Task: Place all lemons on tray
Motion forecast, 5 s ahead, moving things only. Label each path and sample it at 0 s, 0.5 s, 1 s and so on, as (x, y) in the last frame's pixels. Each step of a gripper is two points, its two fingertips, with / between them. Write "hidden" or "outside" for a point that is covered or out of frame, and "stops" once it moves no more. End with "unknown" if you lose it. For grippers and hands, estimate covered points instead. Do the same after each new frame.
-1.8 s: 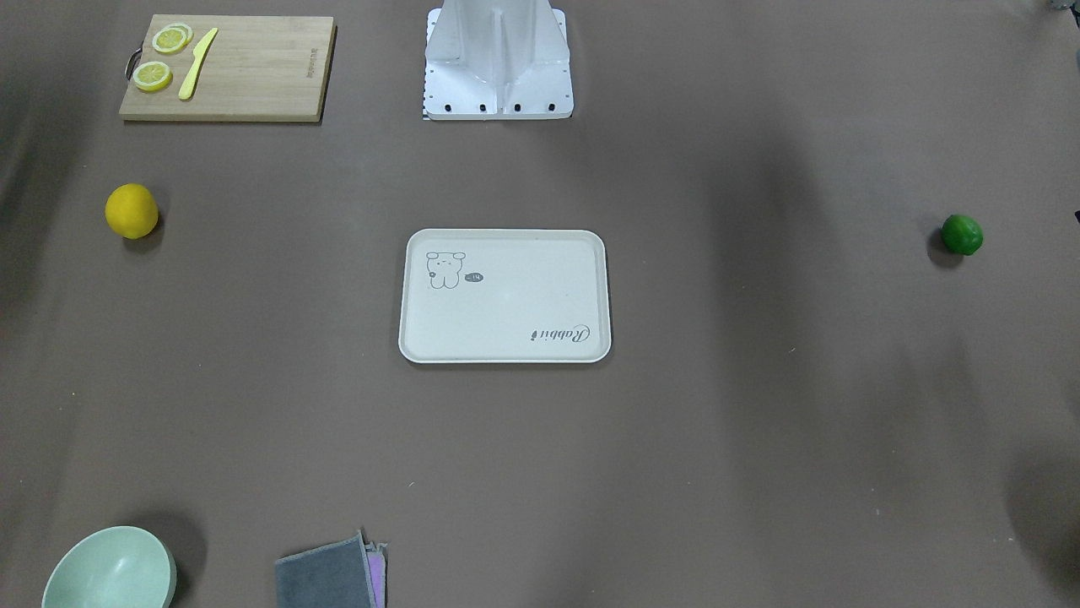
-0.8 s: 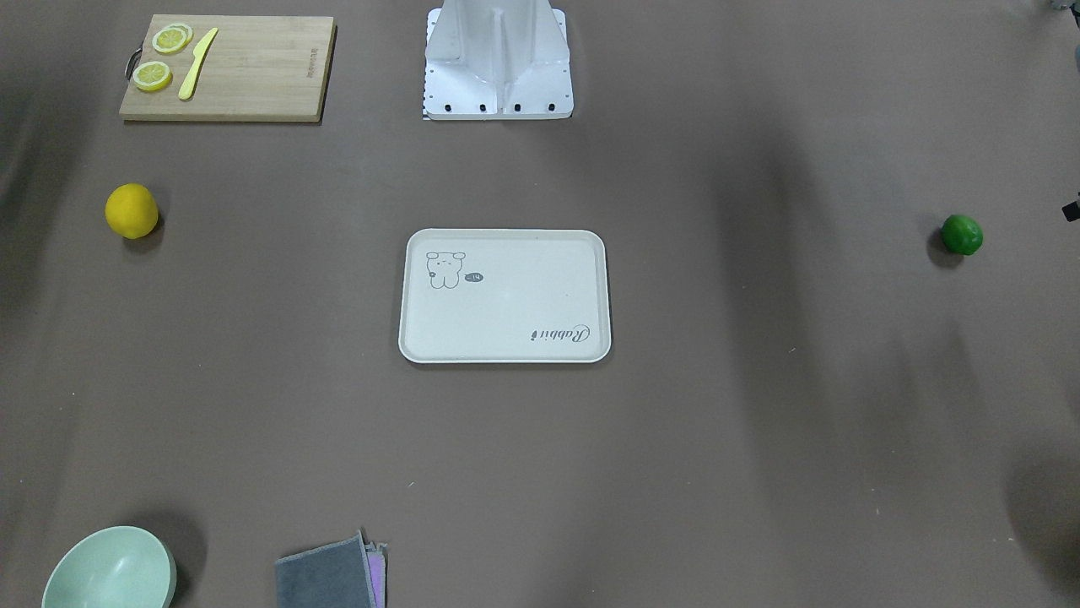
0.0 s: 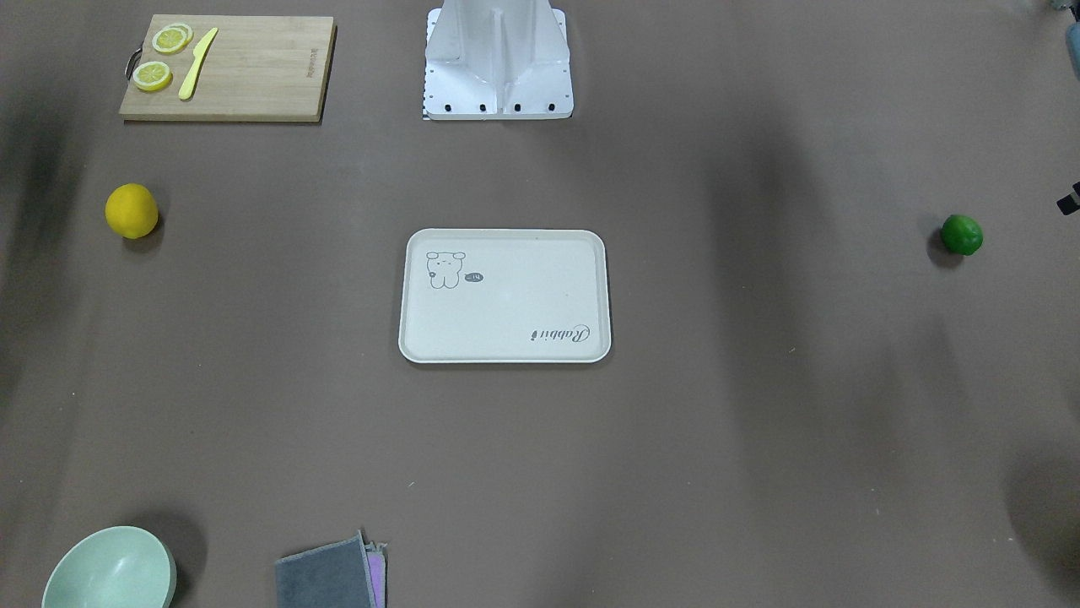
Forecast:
yellow lemon: (132, 211) (132, 211) (132, 211) (132, 211) (132, 211) (132, 211) (132, 211) (143, 212) (166, 213) (203, 222) (280, 256)
green lemon: (962, 235) (962, 235) (962, 235) (962, 235) (962, 235) (960, 235) (958, 236) (955, 251) (951, 280) (930, 301) (854, 295)
robot's left gripper: outside/(1063, 208) (1039, 200)/(994, 213) (1011, 214)/(963, 225) (993, 225)/(947, 235) (987, 228)/(945, 237) (975, 232)/(950, 237) (970, 234)/(947, 239) (950, 246)/(928, 250) (965, 287)/(938, 292) (953, 311)/(922, 317) (911, 296)/(879, 302)
robot's right gripper: outside (3, 253)/outside (76, 242)/(14, 244) (133, 225)/(73, 231) (150, 215)/(90, 221) (153, 205)/(95, 212) (159, 204)/(106, 210) (160, 203)/(122, 208) (184, 201)/(145, 210) (256, 215)/(217, 231) (327, 240)/(289, 261)

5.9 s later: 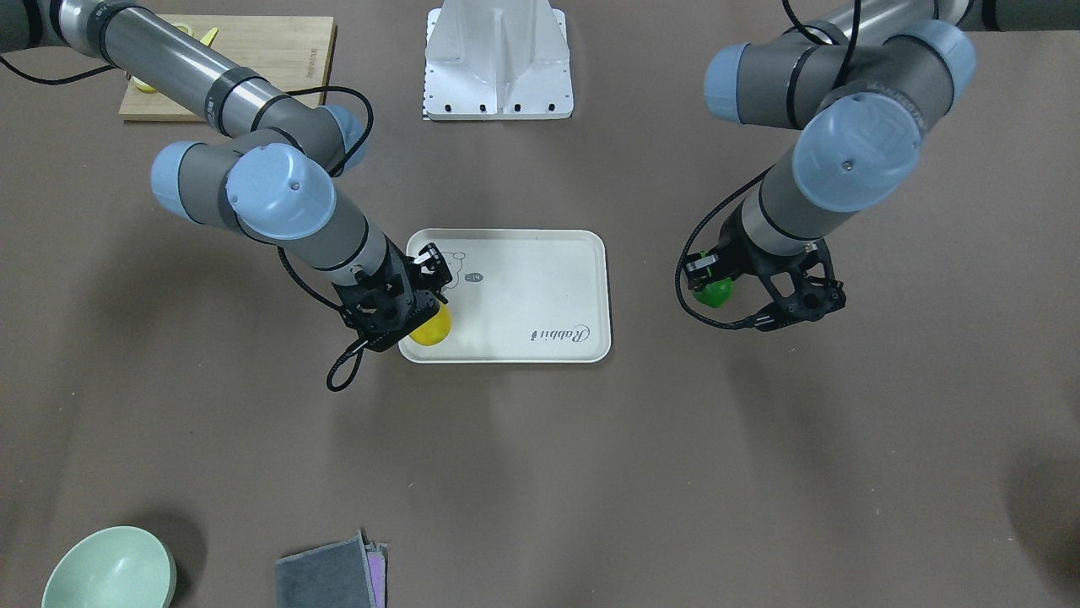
green lemon: (712, 284) (664, 277) (615, 270) (592, 272) (583, 277) (577, 283) stops
robot's left gripper: (727, 275)/(697, 284) (683, 276)/(653, 286) (626, 263)/(596, 272) (601, 267)/(572, 275) (589, 281)/(561, 289) (593, 277)/(546, 290) (687, 284)/(628, 298) (846, 293)/(786, 302) (997, 261)/(937, 267) outside/(1037, 204) outside
robot's right gripper: (442, 300)/(408, 325) (445, 294)/(412, 320) (440, 287)/(398, 319) (426, 298)/(373, 336) (329, 317)/(266, 354) (212, 296)/(145, 324) (81, 293)/(8, 308) outside outside outside outside

